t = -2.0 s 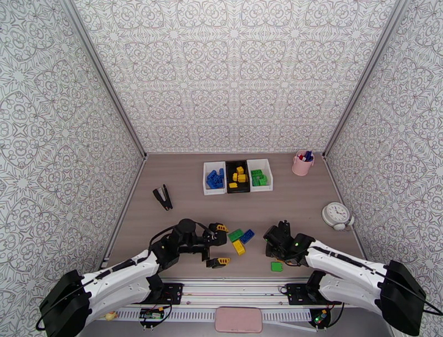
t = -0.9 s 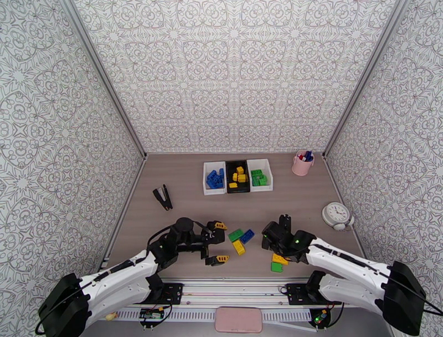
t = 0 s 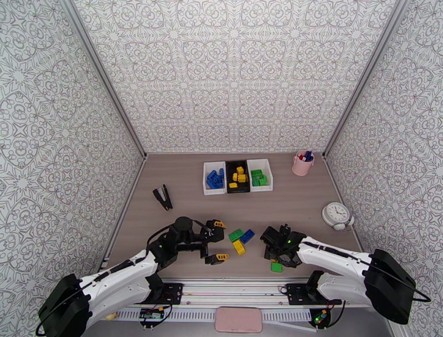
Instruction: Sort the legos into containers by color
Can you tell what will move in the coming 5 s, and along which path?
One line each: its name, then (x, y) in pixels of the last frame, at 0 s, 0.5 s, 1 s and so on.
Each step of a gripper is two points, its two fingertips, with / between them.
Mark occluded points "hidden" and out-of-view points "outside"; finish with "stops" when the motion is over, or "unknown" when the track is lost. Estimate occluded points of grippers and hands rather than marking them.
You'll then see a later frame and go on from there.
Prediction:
yellow lego brick: (280, 259) hidden hidden hidden hidden hidden (233, 173) stops
left gripper: (226, 227)/(228, 256) (224, 224)/(228, 251) (222, 219)/(228, 244) (219, 215)/(228, 237) (216, 212)/(227, 234) (215, 212)/(226, 234) (216, 216)/(225, 238) (219, 219)/(226, 241) (221, 223)/(226, 246) stops
right gripper: (273, 260)/(284, 257) (270, 251)/(280, 249) (255, 220)/(264, 218) (239, 186)/(247, 184) (230, 171)/(239, 168) (232, 175)/(246, 171) (252, 204)/(272, 197) (264, 237)/(285, 231) (268, 263)/(286, 260) (271, 266)/(283, 264) (270, 263)/(280, 261)

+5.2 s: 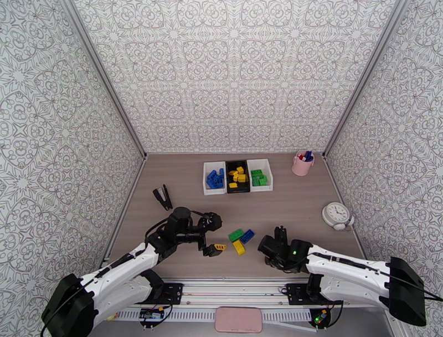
left gripper: (221, 223)/(226, 246) (222, 216)/(228, 241) (220, 212)/(230, 233) (218, 209)/(232, 226) (222, 208)/(233, 222) (227, 214)/(238, 228) (229, 220)/(239, 232) (232, 226)/(239, 236) (235, 228)/(240, 235) (238, 212)/(244, 220) (242, 197)/(248, 204)
right gripper: (269, 261)/(279, 259) (264, 214)/(273, 212) (260, 193)/(269, 190) (255, 174)/(267, 171) (255, 176)/(276, 171) (261, 192)/(284, 185) (263, 197)/(286, 191) (265, 203)/(288, 196) (267, 207)/(290, 200) stops

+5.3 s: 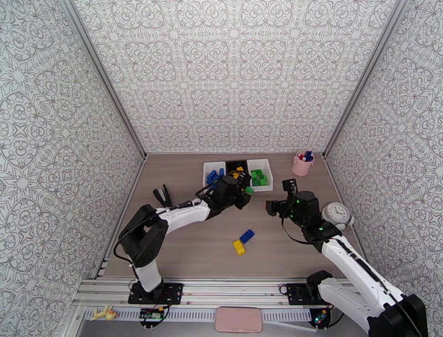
long green lego brick: (247, 191) (254, 169) (256, 171) (257, 175) stops
blue lego brick: (247, 236) (247, 236) (247, 236) (247, 236) (247, 236) hidden (247, 236) hidden hidden hidden (215, 177)
left gripper: (244, 188)/(251, 194) (250, 168)/(258, 173) (247, 168)/(259, 173) (230, 177)/(246, 185) (207, 194)/(225, 206) (199, 210)/(214, 227) (207, 218)/(217, 238) (206, 218)/(216, 238) (201, 216)/(213, 236) (194, 213)/(210, 229) (185, 208)/(205, 220)
right gripper: (269, 205)/(292, 199) (269, 205)/(292, 199) (269, 206)/(292, 200) (260, 215)/(280, 206) (246, 229)/(262, 217) (239, 239)/(254, 228) (242, 240)/(253, 231) (238, 229)/(247, 222) (226, 203)/(235, 197) (216, 183)/(225, 177) (210, 174)/(223, 168)

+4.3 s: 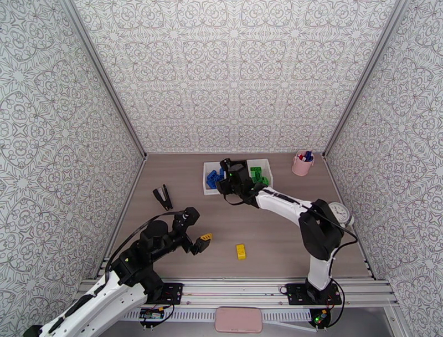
yellow lego brick: (241, 252) (241, 252) (241, 252) (241, 252) (241, 252) (241, 252) hidden hidden hidden hidden (231, 179)
left gripper: (198, 216)/(212, 234) (188, 209)/(206, 222) (181, 206)/(202, 217) (197, 216)/(210, 235) (205, 225)/(213, 248) (209, 228)/(214, 254) (209, 227)/(214, 253) (204, 220)/(213, 246) (201, 215)/(217, 233) (199, 211)/(216, 228) (188, 207)/(209, 219)
right gripper: (219, 188)/(228, 182) (210, 175)/(221, 170) (209, 173)/(226, 166) (226, 201)/(244, 193) (234, 234)/(251, 227) (234, 256)/(249, 252) (237, 254)/(246, 252) (236, 244)/(245, 242) (237, 194)/(246, 191) (233, 181)/(242, 178) (235, 176)/(251, 172)

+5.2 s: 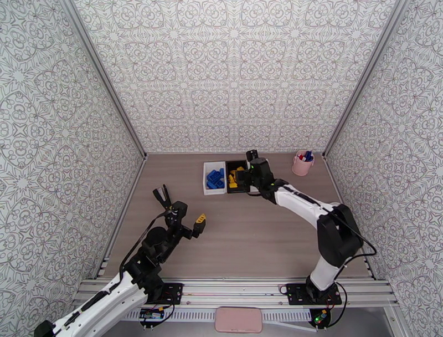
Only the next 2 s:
left gripper: (182, 205)/(205, 214) (156, 202)/(183, 202) (152, 199)/(178, 198) (148, 194)/(174, 192) (148, 193)/(174, 192)
right gripper: (237, 177)/(258, 171) (267, 187)/(292, 182) (283, 185)/(309, 184) (287, 191)/(313, 191) (287, 191)/(314, 192)

